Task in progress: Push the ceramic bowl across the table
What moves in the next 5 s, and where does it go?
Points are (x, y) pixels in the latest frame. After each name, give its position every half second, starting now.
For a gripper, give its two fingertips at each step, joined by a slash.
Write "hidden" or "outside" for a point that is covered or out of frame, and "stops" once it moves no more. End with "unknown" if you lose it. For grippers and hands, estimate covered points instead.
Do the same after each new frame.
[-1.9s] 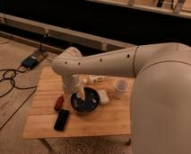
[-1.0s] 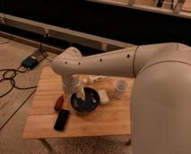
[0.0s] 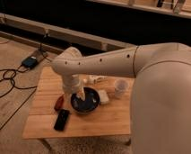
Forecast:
robot's right gripper: (66, 102)/(85, 100) (66, 102)/(85, 100) (67, 104)/(86, 101) (73, 110)/(91, 108) (78, 112)/(95, 112) (81, 109)/(98, 110) (84, 107)/(100, 109) (85, 104)/(101, 108) (87, 101)/(102, 106) stops

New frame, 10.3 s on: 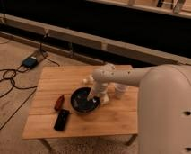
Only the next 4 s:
dark ceramic bowl: (85, 101) (85, 101) (85, 101) (85, 101) (84, 101) (82, 100) (78, 99) (72, 98) (70, 99)
robot's right gripper: (88, 101)/(103, 105) (88, 101)/(103, 105) (88, 101)/(103, 105) (88, 101)/(103, 105) (88, 101)/(103, 105) (85, 101)/(100, 105) (78, 102)/(93, 105) (72, 99)/(87, 102) (71, 98)/(86, 100)

